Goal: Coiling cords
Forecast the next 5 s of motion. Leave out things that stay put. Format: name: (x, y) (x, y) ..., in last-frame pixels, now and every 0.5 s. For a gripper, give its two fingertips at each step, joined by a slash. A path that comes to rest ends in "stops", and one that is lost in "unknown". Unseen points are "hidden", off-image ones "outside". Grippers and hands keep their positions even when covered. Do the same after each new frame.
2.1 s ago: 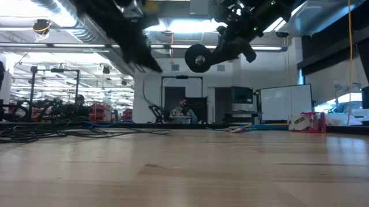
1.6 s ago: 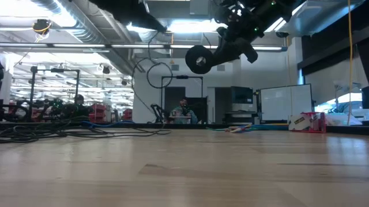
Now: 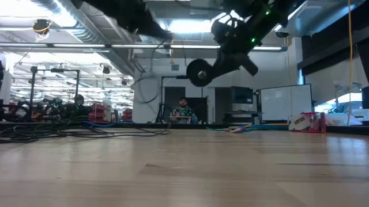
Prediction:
black spool: (200, 72) (188, 76) (177, 57) (180, 49) (193, 57) (197, 60) (198, 60) (198, 61) (199, 62) (199, 63) (197, 65)
black cord: (101, 117) (103, 119) (100, 124) stops
robot's left gripper: (173, 38)/(173, 38) (190, 36)/(190, 37) (191, 60)/(191, 60) (179, 83)/(179, 83) (168, 89)/(168, 89) (172, 80)/(172, 80) (172, 92)/(171, 93) (166, 81)/(166, 81) (168, 88)/(170, 88) (175, 100)/(177, 99) (165, 97)/(165, 97)
robot's right gripper: (210, 78)/(210, 78) (197, 83)/(197, 83) (186, 67)/(186, 66) (189, 56)/(189, 55) (206, 59)/(206, 59) (207, 67)/(207, 66) (207, 67)/(207, 66) (208, 67)/(208, 67) stops

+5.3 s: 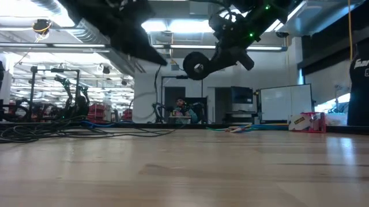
black spool: (197, 66) (186, 81) (182, 76) (179, 71) (176, 58) (183, 39) (190, 33) (193, 37) (197, 42) (198, 44) (198, 45)
black cord: (100, 122) (103, 118) (104, 120) (104, 124) (107, 122) (107, 122) (107, 123) (108, 124) stops
robot's left gripper: (166, 65)/(166, 65) (176, 43)/(176, 43) (190, 59)/(190, 59) (193, 62)/(193, 62) (189, 69)/(188, 69) (177, 83)/(177, 83) (168, 96)/(165, 96) (155, 116)/(154, 116) (196, 85)/(198, 81) (229, 102)/(233, 99) (234, 105)/(237, 105)
robot's right gripper: (207, 73)/(206, 73) (198, 89)/(197, 89) (194, 85)/(193, 85) (190, 81)/(190, 81) (187, 75)/(186, 75) (193, 47)/(193, 46) (201, 44)/(201, 43) (206, 49)/(206, 49) stops

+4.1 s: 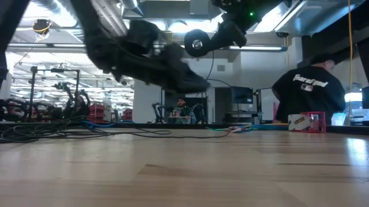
black spool: (197, 43) (198, 44) (199, 45) (204, 51) (213, 60) (216, 53) (214, 47) (211, 48) (208, 48) (203, 45) (199, 46)
robot's left gripper: (207, 91)/(210, 87) (232, 101)/(236, 98) (234, 109)/(234, 109) (188, 139)/(188, 140) (148, 147)/(148, 148) (148, 149)/(148, 149) (155, 133)/(156, 136) (174, 66)/(176, 66) (185, 35)/(188, 33) (188, 34)/(190, 33) (189, 38)/(191, 37)
robot's right gripper: (205, 51)/(205, 51) (206, 52)/(206, 52) (206, 52)/(206, 52) (210, 56)/(210, 56) (220, 66)/(220, 66) (223, 57)/(223, 57) (220, 53)/(220, 53) (217, 54)/(217, 53) (214, 55)/(214, 55) (208, 51)/(208, 51) (206, 54)/(206, 54)

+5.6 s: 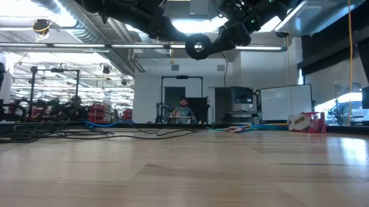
black spool: (198, 47) (198, 47) (197, 43) (197, 43) (197, 40) (198, 33) (197, 26) (197, 20) stops
robot's left gripper: (186, 41)/(187, 40) (186, 40)/(187, 40) (186, 39)/(187, 39) (188, 38)/(188, 38) (188, 39)/(188, 39) (188, 39)/(188, 39) (188, 40)/(188, 40) (190, 30)/(190, 30) (188, 19)/(188, 19) (188, 22)/(188, 22) (188, 24)/(188, 24)
robot's right gripper: (206, 54)/(206, 54) (206, 54)/(206, 54) (205, 51)/(205, 51) (204, 50)/(204, 50) (204, 49)/(203, 50) (209, 33)/(208, 33) (212, 29)/(211, 30) (227, 22)/(227, 21) (235, 37)/(237, 36) (218, 44)/(222, 45) (215, 49)/(218, 51)

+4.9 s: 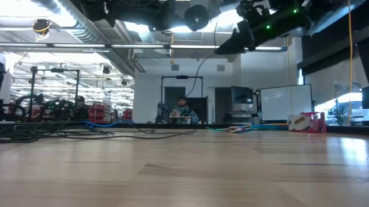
black spool: (197, 17) (197, 18) (197, 17) (198, 16) (202, 8) (205, 3) (207, 6) (208, 8) (209, 9) stops
robot's left gripper: (188, 24)/(188, 24) (188, 24)/(188, 24) (188, 24)/(188, 24) (189, 23)/(189, 23) outside (197, 3)/(197, 3) (198, 6)/(198, 6) (198, 8)/(198, 8) (202, 8)/(202, 8) stops
robot's right gripper: (215, 53)/(217, 54) (214, 48)/(216, 51) (213, 48)/(215, 50) (215, 53)/(215, 53) (212, 57)/(212, 57) (200, 43)/(200, 43) (199, 54)/(201, 55) (225, 37)/(225, 38) outside (217, 4)/(218, 6) (216, 5)/(216, 5)

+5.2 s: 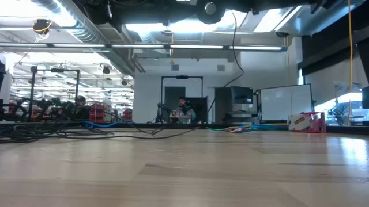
black spool: (210, 10) (221, 6) (225, 15) (220, 21) (219, 21) (219, 24) (219, 24) (215, 18) (211, 14) (212, 21) (212, 26)
robot's left gripper: (202, 9)/(202, 9) (191, 29)/(195, 30) (206, 33)/(210, 29) (225, 46)/(231, 44) (224, 49)/(230, 47) (224, 46)/(230, 45) (221, 49)/(227, 48) (222, 50)/(223, 50) (213, 63)/(213, 63) (197, 44)/(197, 44) (193, 23)/(193, 23)
robot's right gripper: (216, 6)/(216, 6) outside (230, 10)/(230, 10) (225, 16)/(225, 16) (224, 17)/(224, 16) (224, 19)/(224, 19) (224, 20)/(224, 19) (220, 14)/(220, 14) (218, 10)/(218, 10) (218, 17)/(218, 17) (218, 23)/(218, 23)

